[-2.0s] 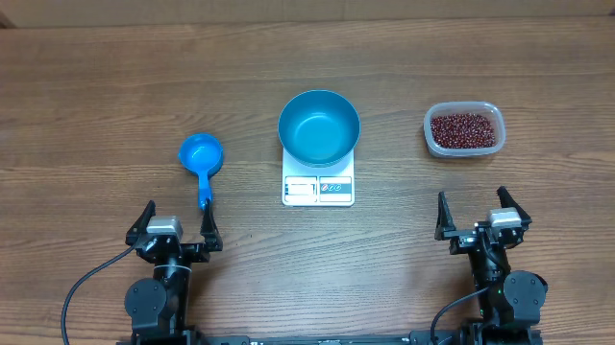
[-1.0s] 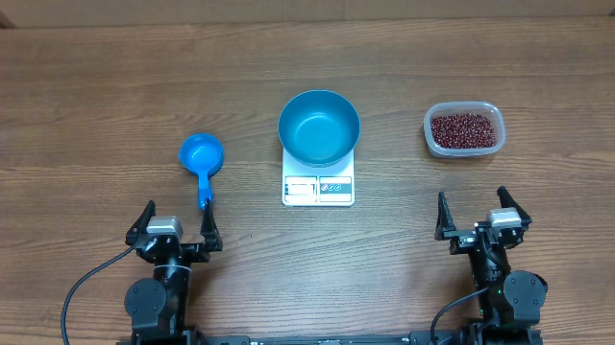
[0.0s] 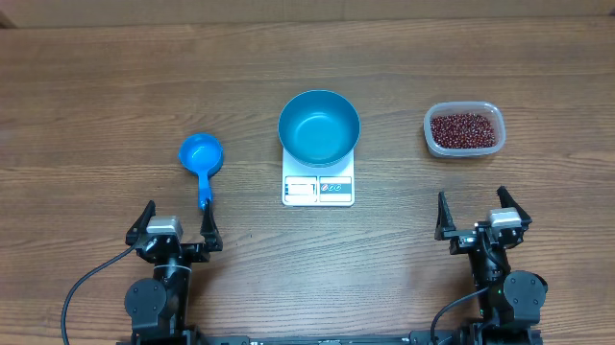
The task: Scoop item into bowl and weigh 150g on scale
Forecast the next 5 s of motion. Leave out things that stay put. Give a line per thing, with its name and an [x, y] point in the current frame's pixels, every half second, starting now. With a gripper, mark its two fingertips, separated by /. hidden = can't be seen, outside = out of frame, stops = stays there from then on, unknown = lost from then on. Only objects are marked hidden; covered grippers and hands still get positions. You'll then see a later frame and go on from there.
robot's left gripper: [156, 203]/[208, 201] [156, 203]/[207, 201] [156, 203]/[207, 201] [156, 203]/[207, 201] [157, 203]/[208, 201] [159, 207]/[209, 205] [152, 211]/[205, 209] [143, 203]/[200, 200] [135, 182]/[193, 178] [139, 171]/[195, 165] [156, 170]/[205, 164]

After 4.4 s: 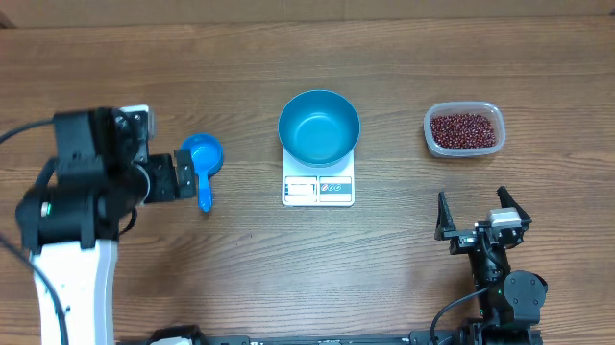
robot's left gripper: [136, 172]/[193, 166] [152, 169]/[202, 163] [161, 165]/[207, 160] [155, 162]/[201, 157] [158, 166]/[202, 160] [157, 168]/[200, 159] [157, 169]/[200, 156] [158, 171]/[200, 156] [160, 175]/[202, 160] [163, 181]/[204, 166] [163, 181]/[204, 166]

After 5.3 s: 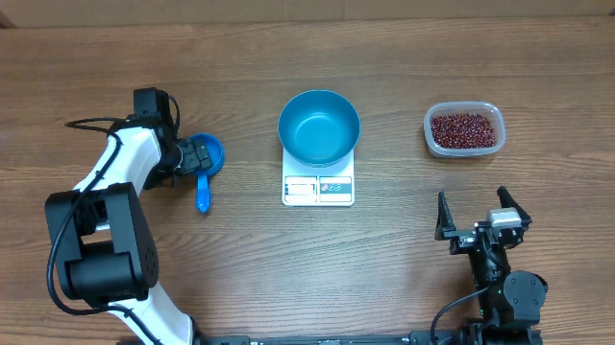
blue plastic scoop: [202, 165] [200, 166] [199, 168] [198, 172] [198, 166] [176, 142] [176, 156] [185, 179] [201, 196] [219, 198] [221, 198]
robot's left gripper: [163, 178]/[204, 163] [171, 174]/[196, 165] [180, 171]/[187, 168] [184, 169]/[184, 169] [188, 174]/[189, 174] [155, 137]/[156, 137] [160, 158]/[160, 158] [173, 201]/[174, 201] [190, 218]/[190, 217] [207, 218]/[207, 218] [208, 218]/[208, 218]

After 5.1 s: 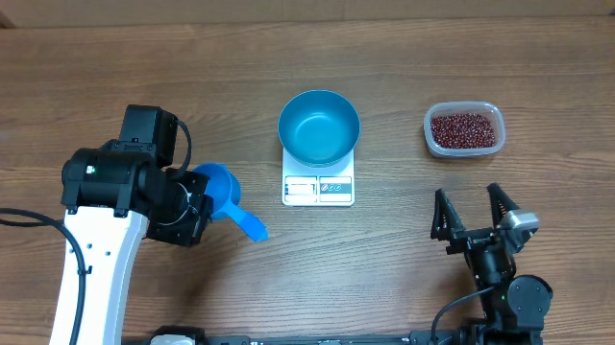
blue plastic scoop: [221, 198] [225, 197] [225, 196] [227, 188] [258, 185] [279, 177] [299, 169] [307, 164] [311, 160] [319, 157] [324, 157]
robot's left gripper: [210, 218]/[210, 218] [214, 219]/[214, 218] [215, 218]/[215, 218] [216, 210]/[216, 210] [248, 208]/[248, 208] [284, 193]/[284, 193] [289, 187]/[289, 187] [294, 179]/[294, 179] [299, 175]/[299, 175] [306, 174]/[306, 174] [312, 176]/[312, 176]
robot's right gripper: [442, 191]/[490, 185] [448, 189]/[493, 186] [410, 173]/[433, 167] [378, 187]/[389, 189] [351, 186]/[366, 190] [355, 169]/[367, 185] [351, 160]/[365, 182] [337, 159]/[351, 173] [330, 166]/[344, 175] [339, 158]/[349, 165] [342, 160]/[346, 162]

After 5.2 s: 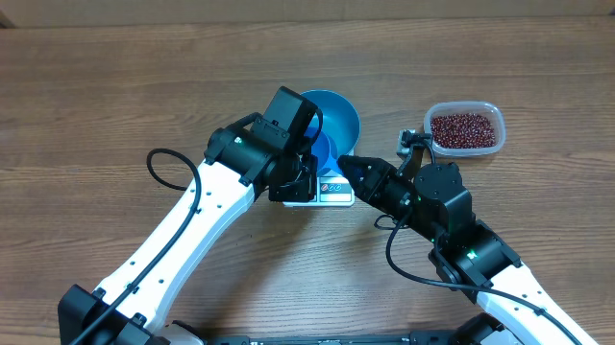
blue plastic scoop: [325, 156] [325, 156] [326, 156] [326, 156] [326, 156] [326, 156] [327, 157] [329, 158] [335, 159] [368, 147] [424, 154]
robot's left gripper: [312, 176]/[312, 176] [313, 176]/[313, 175] [313, 176]/[313, 175] [313, 176]/[313, 175] [313, 175]/[313, 175] [314, 176]/[314, 175] [315, 176]/[315, 176] [313, 201]/[318, 150] [320, 184]/[331, 139] [297, 171]/[323, 124] [256, 151]/[305, 136]
robot's right gripper: [343, 160]/[343, 161] [344, 160]/[344, 160] [343, 160]/[344, 160] [343, 160]/[344, 161] [339, 158]/[347, 163] [341, 159]/[346, 163] [343, 161]/[343, 161] [343, 161]/[343, 161] [351, 163]/[351, 163] [380, 152]/[380, 152] [437, 163]/[437, 163]

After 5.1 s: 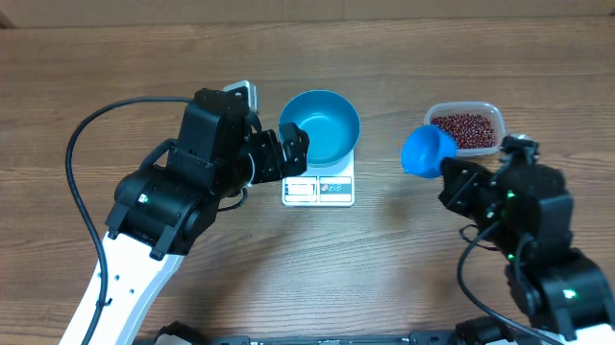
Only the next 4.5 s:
blue plastic scoop: [436, 157] [490, 142] hidden hidden hidden hidden hidden hidden hidden hidden
robot's right gripper: [450, 162]/[450, 162] [492, 139]/[492, 139] [498, 119]/[498, 119] [498, 87]/[498, 87] [482, 98]/[482, 98] [474, 103]/[474, 103] [474, 103]/[474, 103] [473, 104]/[474, 104] [475, 103]/[475, 103] [470, 114]/[471, 114]

